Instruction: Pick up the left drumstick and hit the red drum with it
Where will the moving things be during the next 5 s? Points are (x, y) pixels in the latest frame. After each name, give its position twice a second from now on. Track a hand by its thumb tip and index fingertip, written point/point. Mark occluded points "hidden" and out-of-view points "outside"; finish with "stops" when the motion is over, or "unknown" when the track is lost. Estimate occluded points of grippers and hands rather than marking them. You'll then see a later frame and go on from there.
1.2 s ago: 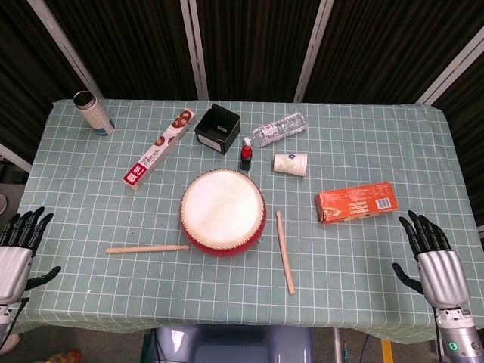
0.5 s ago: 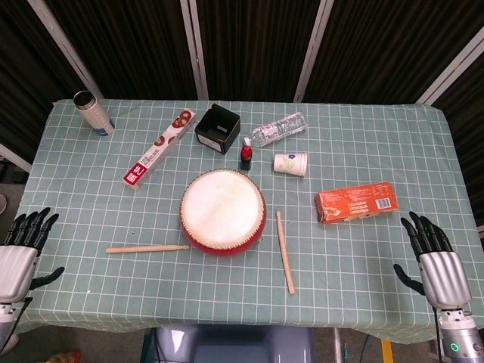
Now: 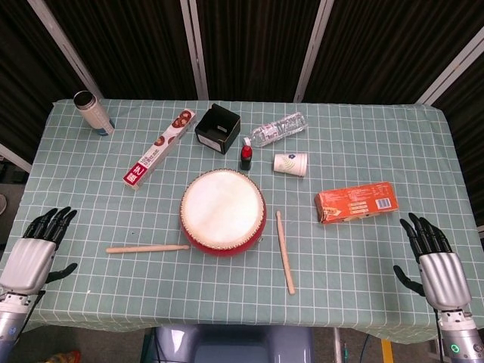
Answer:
wooden drumstick: (147, 249) (147, 249) (147, 249) (147, 249) (147, 249) (148, 248) (148, 241) (148, 233) (166, 200) (160, 210) (162, 199)
left hand: (76, 265)/(76, 211) (104, 259)/(108, 231) (124, 255)/(127, 238) (132, 253)/(134, 240) (134, 251)/(134, 243) (134, 250)/(134, 244) (133, 241)/(134, 235) (131, 231)/(132, 225) (151, 203)/(152, 196) (145, 213)/(145, 206) (147, 203)/(147, 196)

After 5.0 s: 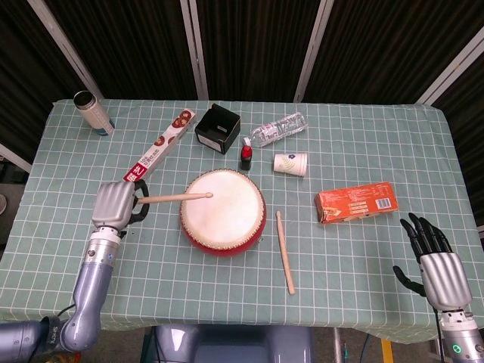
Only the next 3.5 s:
wooden drumstick: (162, 199) (172, 197) (165, 209) (153, 218) (141, 237) (144, 243) (150, 240) (150, 240)
left hand: (147, 203)/(147, 196) (157, 200)/(157, 193) (150, 212)/(150, 205) (138, 220)/(139, 213) (125, 237)/(126, 230) (122, 254)/(127, 231) (111, 266)/(118, 214) (101, 260)/(102, 206)

